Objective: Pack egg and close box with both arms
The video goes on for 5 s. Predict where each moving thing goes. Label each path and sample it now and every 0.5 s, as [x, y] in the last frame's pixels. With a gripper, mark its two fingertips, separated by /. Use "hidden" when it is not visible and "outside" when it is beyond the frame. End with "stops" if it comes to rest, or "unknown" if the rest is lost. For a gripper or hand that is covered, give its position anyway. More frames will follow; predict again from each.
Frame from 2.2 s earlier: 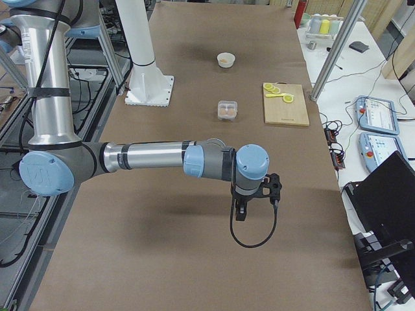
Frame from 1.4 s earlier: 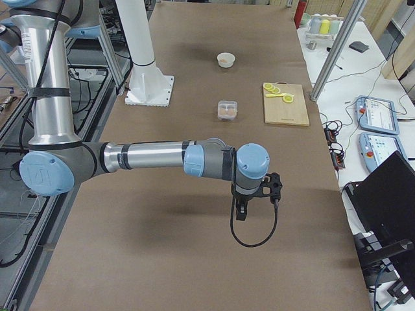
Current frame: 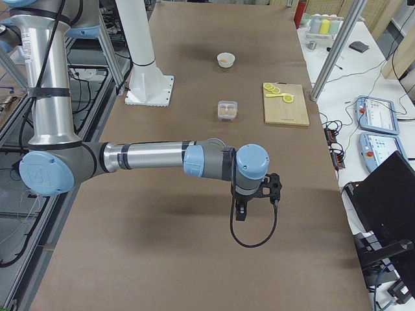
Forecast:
robot's left gripper: outside outside outside outside outside [243, 7]/[243, 12] [236, 29]/[237, 35] [228, 48]/[230, 54] [225, 54]/[227, 59] [224, 55]/[226, 61] [225, 58]/[227, 63]

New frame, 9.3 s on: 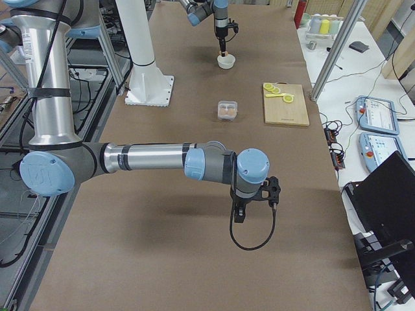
brown egg: [224, 54] [225, 65] [227, 77] [226, 89] [225, 96] [226, 96] [226, 96] [230, 106] stops
robot's left gripper: [222, 54]/[223, 57] [229, 59]/[231, 61] [226, 78]/[228, 79] [225, 96]/[226, 96] [224, 100]/[225, 100] [224, 101]/[225, 101] [226, 100]/[227, 100] [225, 98]/[227, 99] [228, 95]/[230, 95] [234, 79]/[237, 81] [237, 58]/[242, 60]
robot's right gripper: [239, 192]/[238, 217] [239, 192]/[238, 216] [239, 191]/[238, 215] [240, 189]/[239, 213] [240, 188]/[239, 212] [240, 187]/[240, 211] [240, 186]/[240, 210] [241, 185]/[240, 209] [242, 182]/[242, 206] [245, 168]/[246, 190] [246, 145]/[245, 162]

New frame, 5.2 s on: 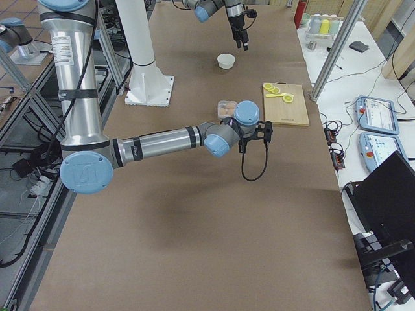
robot's left gripper: [240, 50]/[245, 52] [240, 42]/[246, 45] [240, 41]/[246, 44] [240, 41]/[246, 44] [241, 41]/[247, 44] [244, 37]/[250, 41] [250, 20]/[252, 26] outside/[247, 5] outside outside outside
robot's right gripper: [244, 137]/[242, 151] [234, 121]/[234, 122] [231, 111]/[231, 111] [228, 108]/[228, 108] [224, 94]/[224, 94] [235, 87]/[233, 92] [253, 100]/[252, 114] [260, 133]/[264, 149] [255, 177]/[260, 198] [244, 195]/[247, 218] [243, 195]/[246, 219]

